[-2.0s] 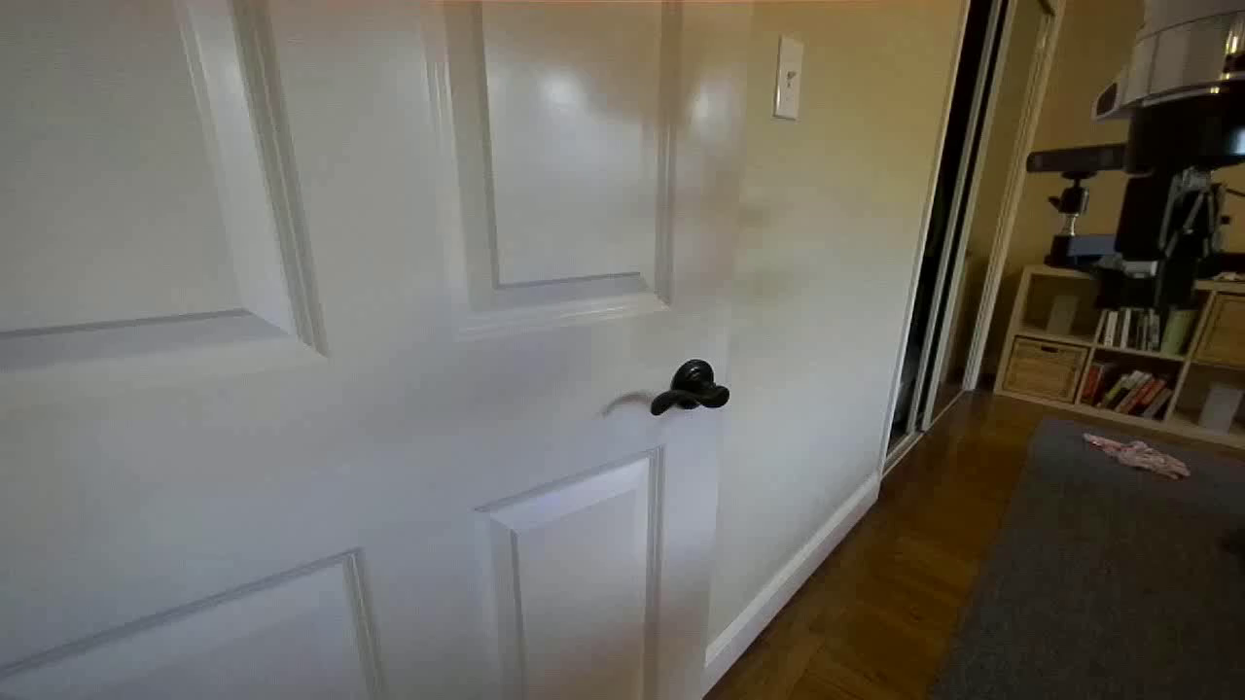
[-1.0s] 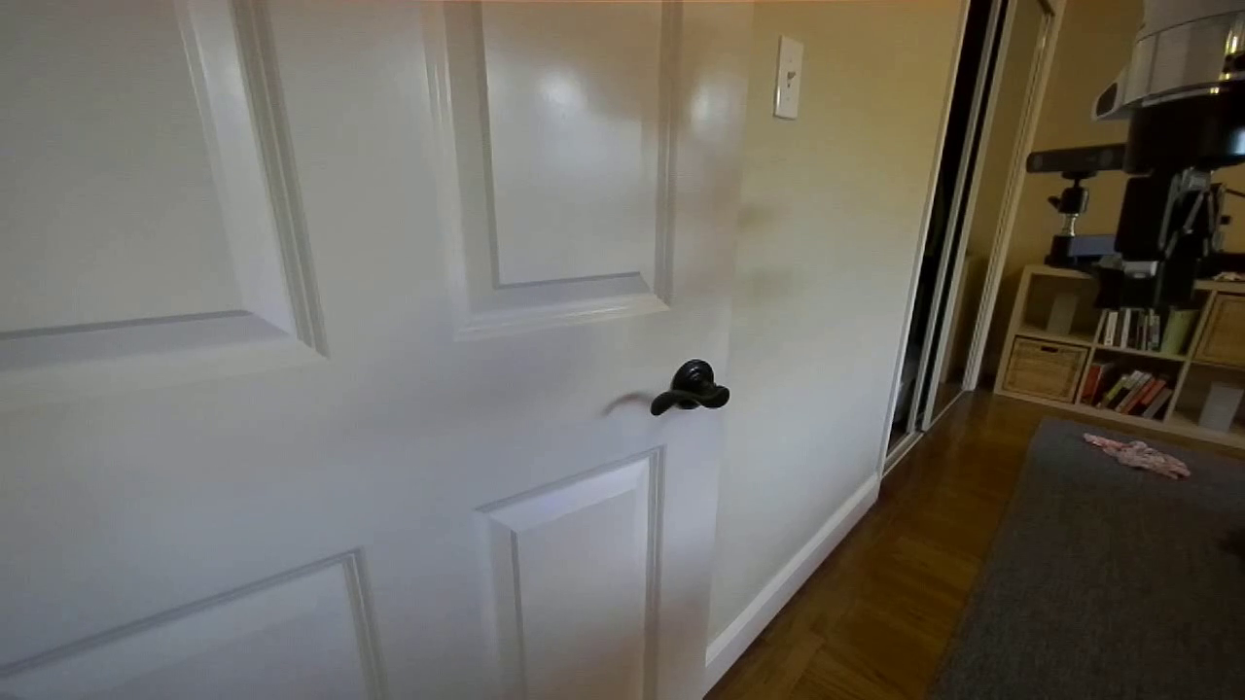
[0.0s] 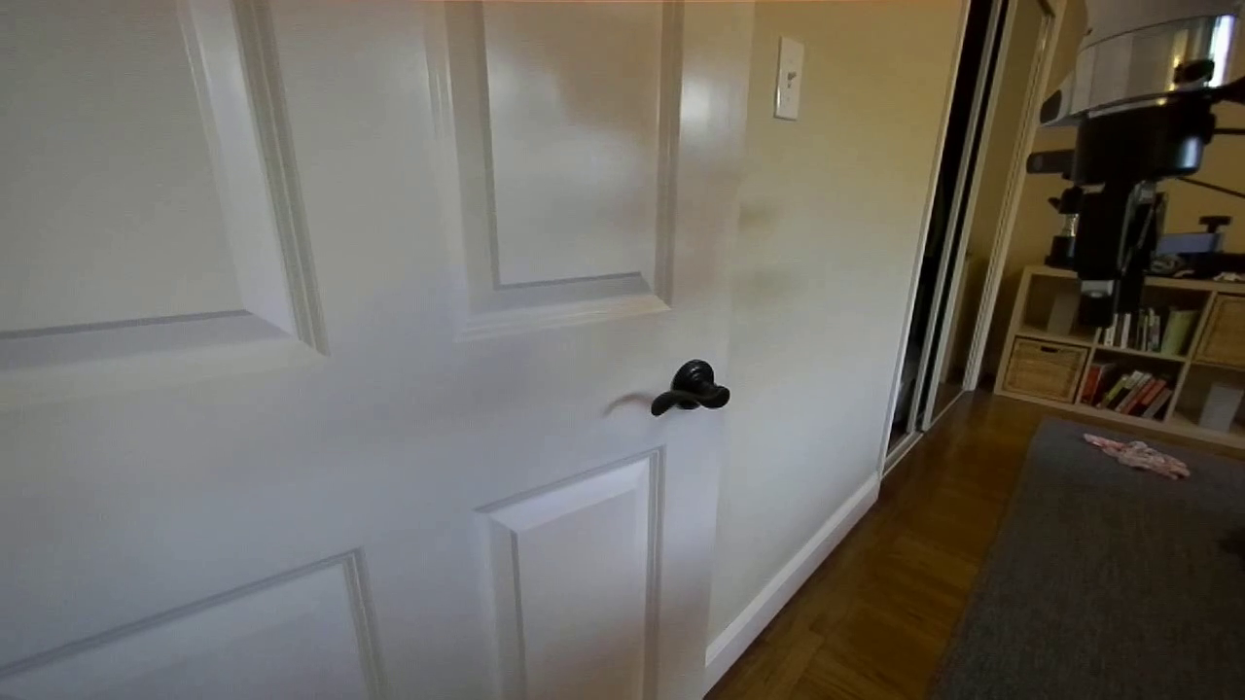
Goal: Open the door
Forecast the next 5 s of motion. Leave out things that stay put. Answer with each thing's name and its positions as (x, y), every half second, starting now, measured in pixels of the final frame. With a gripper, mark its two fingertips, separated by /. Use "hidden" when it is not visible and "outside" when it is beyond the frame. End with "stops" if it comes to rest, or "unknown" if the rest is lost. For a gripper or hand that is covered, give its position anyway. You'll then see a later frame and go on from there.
gripper: (1120, 311)/(1096, 324) (1020, 338)/(963, 351) (969, 349)/(904, 361) (931, 373)/(852, 373) (827, 387)/(741, 372) (766, 389)/(687, 365) (732, 407)/(660, 377) (731, 425)/(660, 395) (730, 427)/(659, 397) (741, 412)/(674, 383) (742, 414)/(675, 385)

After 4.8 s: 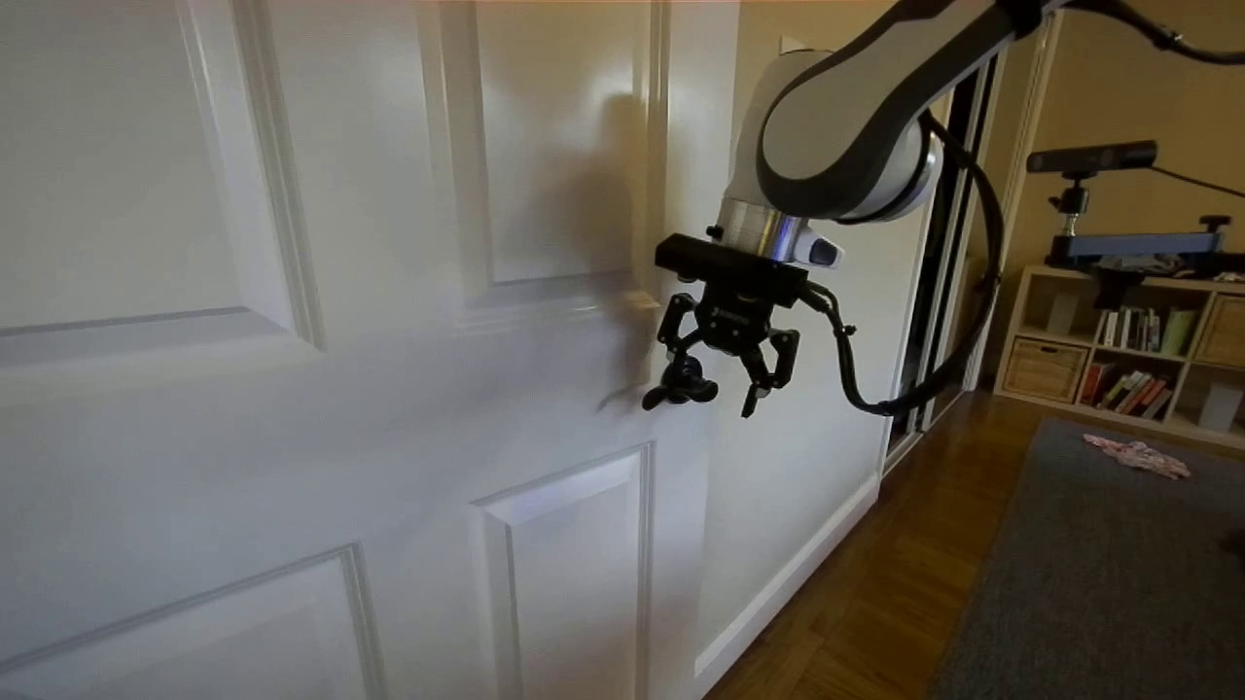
gripper: (743, 412)/(676, 383) (740, 423)/(674, 392) (745, 438)/(677, 405) (773, 468)/(689, 434) (791, 430)/(704, 394) (764, 390)/(686, 350) (737, 389)/(667, 352) (720, 413)/(654, 377) (723, 441)/(657, 406) (723, 443)/(657, 408) (745, 447)/(672, 411)

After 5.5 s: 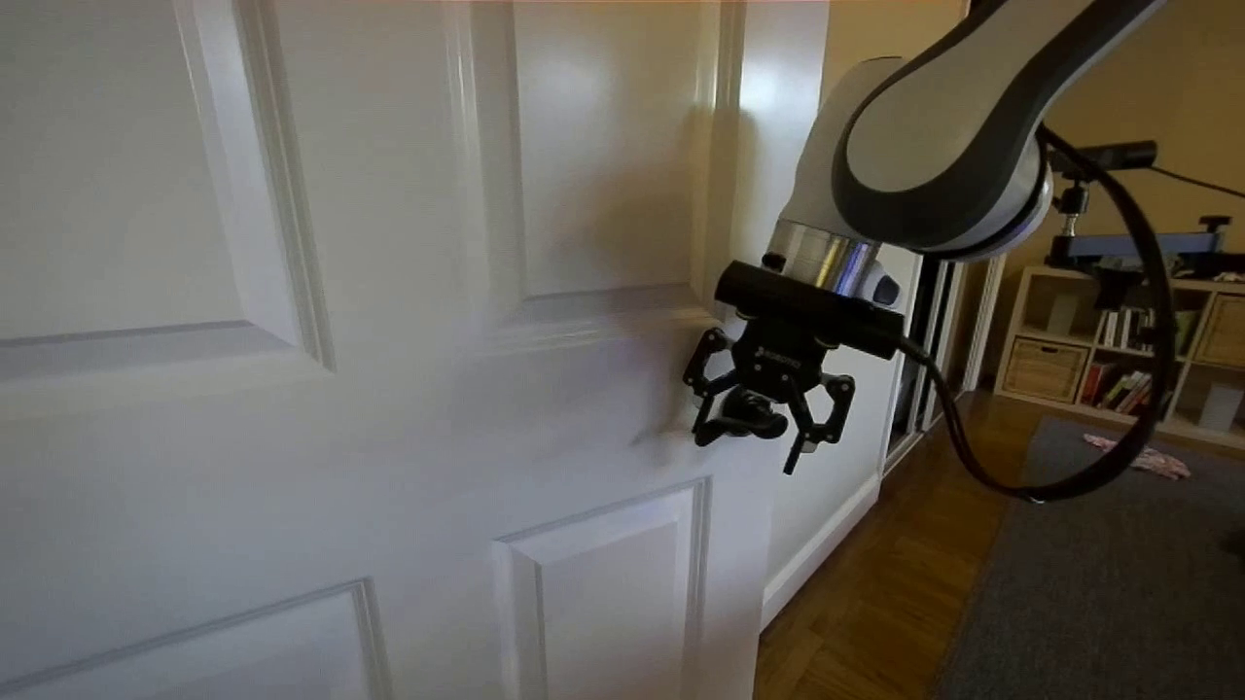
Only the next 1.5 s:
gripper: (782, 467)/(700, 431) (759, 387)/(672, 350) (892, 330)/(788, 296) (1032, 312)/(941, 305)

